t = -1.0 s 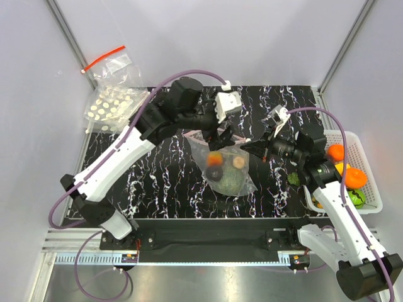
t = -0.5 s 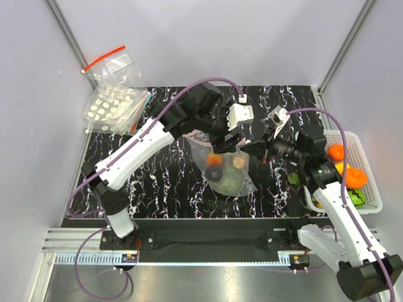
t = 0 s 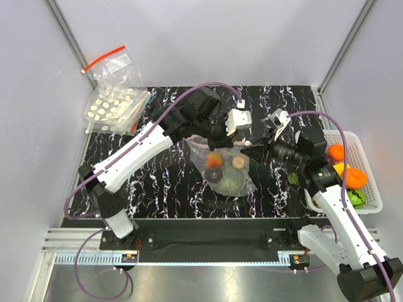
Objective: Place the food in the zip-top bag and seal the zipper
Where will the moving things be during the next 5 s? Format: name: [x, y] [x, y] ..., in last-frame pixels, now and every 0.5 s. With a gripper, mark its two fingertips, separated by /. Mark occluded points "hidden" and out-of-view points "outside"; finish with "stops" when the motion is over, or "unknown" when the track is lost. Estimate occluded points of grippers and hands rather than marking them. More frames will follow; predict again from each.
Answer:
clear zip-top bag with pink zipper, containing food: [222, 165] [222, 165] [222, 165] [222, 165] [222, 165] [223, 165] [225, 167] [228, 168] [231, 167] [238, 164] [240, 159]
robot's left gripper: [233, 146]/[233, 146] [233, 146]/[233, 146] [233, 147]/[233, 147] [235, 140]/[236, 151] [245, 137]/[246, 148] [248, 145]/[248, 147] [247, 146]/[247, 147] [235, 144]/[235, 145] [223, 143]/[223, 145] [216, 142]/[217, 143] [208, 143]/[208, 144]
robot's right gripper: [241, 150]/[244, 147] [242, 151]/[242, 151] [243, 149]/[243, 149] [243, 149]/[243, 149] [242, 150]/[242, 150] [242, 151]/[242, 151] [244, 151]/[244, 151] [246, 151]/[246, 151] [253, 144]/[253, 144] [268, 139]/[268, 139] [276, 138]/[276, 138]

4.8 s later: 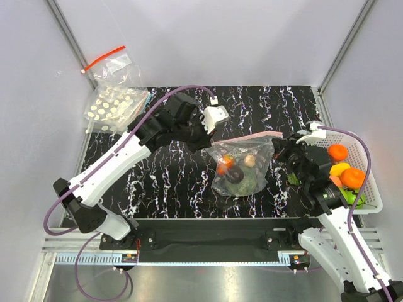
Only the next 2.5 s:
clear zip-top bag with pink zipper, containing food: [242, 162] [238, 155] [233, 149] [221, 142] [209, 136] [203, 133]
robot's left gripper: [209, 144]/[210, 145] [207, 142]/[208, 143] [195, 123]/[202, 131] [171, 131]/[191, 146] [151, 165]/[171, 177] [148, 166]/[168, 178]
robot's right gripper: [275, 139]/[275, 139] [276, 138]/[276, 138] [266, 127]/[277, 128] [270, 129]/[291, 131] [276, 153]/[296, 156] [274, 155]/[293, 158]

